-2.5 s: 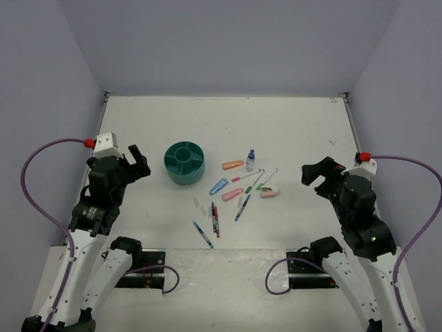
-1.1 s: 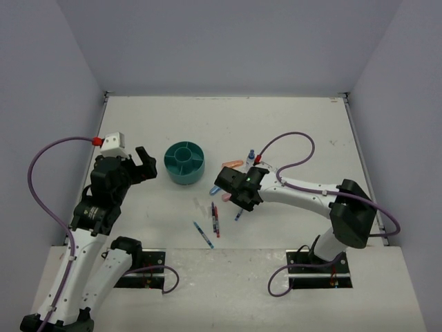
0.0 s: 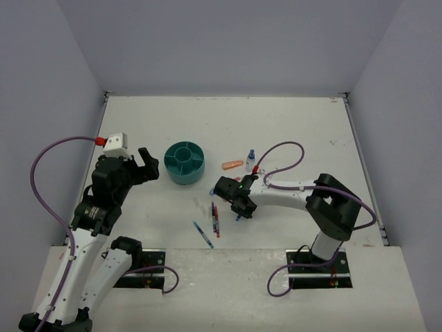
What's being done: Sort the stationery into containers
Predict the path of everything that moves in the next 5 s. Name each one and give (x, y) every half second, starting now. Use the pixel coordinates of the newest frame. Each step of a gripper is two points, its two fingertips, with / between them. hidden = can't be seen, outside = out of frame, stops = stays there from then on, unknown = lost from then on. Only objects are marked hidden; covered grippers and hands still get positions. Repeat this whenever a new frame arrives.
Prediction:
dark blue pen: (244, 207) (246, 208) (257, 212) (279, 191) (291, 189) (291, 191) (287, 191) (256, 184) (226, 177) (222, 173) (223, 170)
robot's left gripper: (131, 165)/(157, 161) (132, 165)/(158, 161) (136, 165)/(161, 161) (211, 182)/(237, 187) (232, 200)/(243, 203) (236, 201)/(241, 203) (239, 200)/(240, 201) (219, 125)/(221, 125) (222, 131)/(223, 132) (223, 137)/(224, 137) (225, 140)/(226, 140)
robot's right gripper: (241, 211)/(245, 213) (244, 212)/(246, 213) (254, 217)/(255, 217) (275, 190)/(276, 191) (290, 196)/(291, 196) (289, 197)/(290, 197) (288, 199)/(289, 199) (242, 202)/(243, 201) (222, 186)/(223, 185) (223, 180)/(224, 180) (224, 177)/(225, 177)

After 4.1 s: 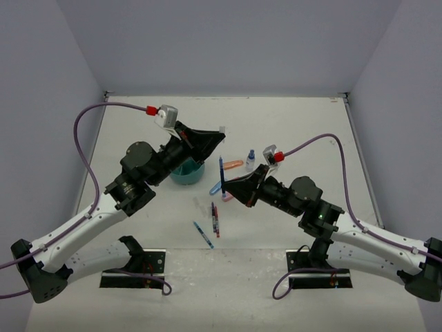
dark blue pen: (222, 176) (223, 173) (224, 169) (224, 166) (225, 160) (226, 155) (225, 158) (224, 161) (224, 166) (224, 176) (225, 174)
clear pen cap: (222, 134) (223, 136) (224, 139) (225, 141) (226, 137) (227, 133) (225, 138) (223, 142) (221, 148) (219, 159) (221, 158)
robot's left gripper: (222, 132)/(223, 133) (224, 138)/(225, 138) (225, 140)/(226, 140) (226, 140)/(227, 141) (225, 138)/(226, 138) (226, 140)/(228, 142) (228, 146)/(228, 146) (227, 156)/(227, 156) (220, 141)/(228, 166) (224, 144)/(226, 155) (229, 154)/(229, 155)
robot's right gripper: (222, 184)/(223, 184) (224, 180)/(224, 179) (224, 177)/(225, 176) (224, 174)/(225, 173) (222, 167)/(223, 167) (225, 164)/(226, 163) (225, 163)/(226, 162) (216, 164)/(216, 162) (217, 169)/(218, 168) (218, 180)/(219, 179) (219, 179)/(220, 178)

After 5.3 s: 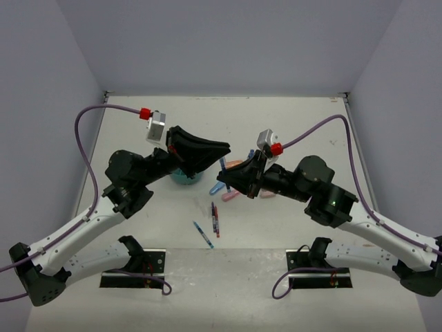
dark blue pen: (224, 170) (224, 172) (229, 175) (232, 179) (233, 179) (234, 174) (222, 154) hidden hidden hidden hidden
clear pen cap: (221, 154) (222, 156) (230, 159) hidden hidden hidden (210, 129) hidden hidden hidden hidden
robot's left gripper: (231, 149)/(231, 150) (229, 143)/(229, 144) (227, 147)/(235, 160) (240, 145)/(243, 152) (247, 157)/(248, 158) (248, 154)/(248, 156) (236, 149)/(236, 150) (191, 101)/(193, 101) (180, 125)/(181, 125) (170, 132)/(189, 129) (155, 137)/(181, 130)
robot's right gripper: (218, 173)/(219, 172) (215, 169)/(215, 168) (225, 175)/(225, 173) (224, 185)/(224, 184) (226, 184)/(226, 182) (228, 178)/(228, 177) (229, 184)/(230, 175) (251, 188)/(264, 163) (253, 193)/(267, 172) (247, 192)/(262, 173) (223, 200)/(243, 197)

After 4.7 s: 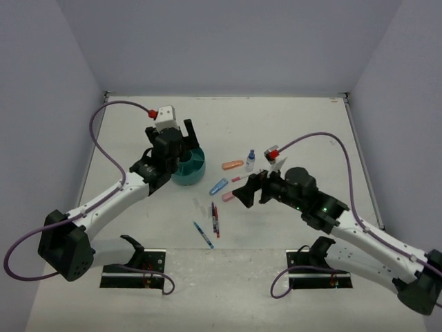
red pen: (217, 222) (217, 222) (217, 222) (216, 222) (215, 222) (213, 222) (213, 222) (214, 222) (220, 223) (232, 215) (244, 208)
robot's left gripper: (167, 136)/(192, 131) (135, 147)/(162, 140) (135, 170)/(162, 167) (138, 174)/(165, 171) (138, 174)/(165, 171) (138, 174)/(165, 170) (138, 174)/(165, 171) (137, 174)/(164, 170) (137, 174)/(164, 170) (154, 180)/(176, 171) (183, 201)/(191, 198)
robot's right gripper: (233, 192)/(251, 181) (222, 209)/(227, 208) (215, 210)/(218, 209) (217, 216)/(220, 215) (219, 218)/(221, 217) (218, 217)/(221, 217) (213, 216)/(216, 215) (214, 218)/(217, 217) (218, 219)/(221, 219) (232, 219)/(234, 219) (243, 203)/(244, 203)

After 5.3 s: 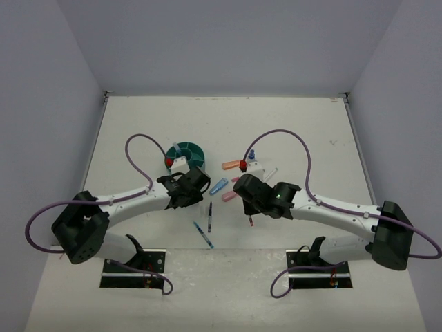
red pen: (248, 210) (254, 210) (254, 209) (241, 211) (227, 204) (225, 194) (227, 189) (226, 184) (224, 178) (223, 172) (221, 171)
robot's left gripper: (189, 199)/(197, 196) (191, 199)/(199, 197) (194, 200)/(196, 199) (201, 190)/(203, 190) (219, 153)/(221, 153) (224, 154)/(226, 155) (227, 155)/(229, 156) (229, 159)/(231, 160) (225, 156)/(228, 158) (226, 160)/(226, 160) (226, 161)/(226, 161)
robot's right gripper: (247, 205)/(248, 205) (254, 205)/(255, 205) (253, 204)/(255, 204) (241, 207)/(242, 207) (221, 201)/(222, 200) (224, 191)/(225, 190) (227, 186)/(227, 185) (228, 180)/(229, 179) (223, 170)/(224, 169) (222, 170)/(223, 169) (209, 176)/(210, 175)

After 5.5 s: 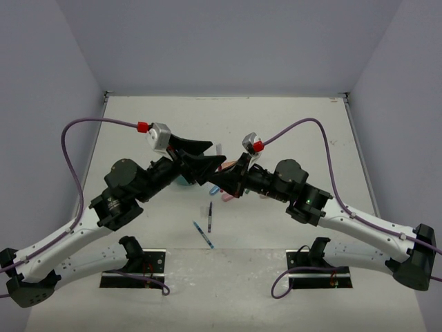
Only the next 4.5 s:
clear pen cap: (219, 151) (219, 151) (219, 149) (216, 147) (213, 147) (213, 150) (214, 152) (216, 149) (216, 148) (209, 154)
robot's left gripper: (212, 142)/(225, 155) (214, 137)/(223, 144) (224, 145)/(227, 148) (228, 149)/(229, 150) (222, 151)/(223, 152) (203, 127)/(211, 132) (215, 137)/(220, 141) (224, 149)/(225, 150) (227, 148)/(227, 149) (208, 134)/(218, 142)
robot's right gripper: (208, 177)/(209, 176) (209, 177)/(209, 176) (210, 176)/(210, 175) (212, 172)/(213, 171) (212, 174)/(213, 173) (208, 178)/(209, 177) (209, 178)/(209, 176) (210, 174)/(211, 173) (211, 168)/(212, 167) (205, 178)/(205, 177)

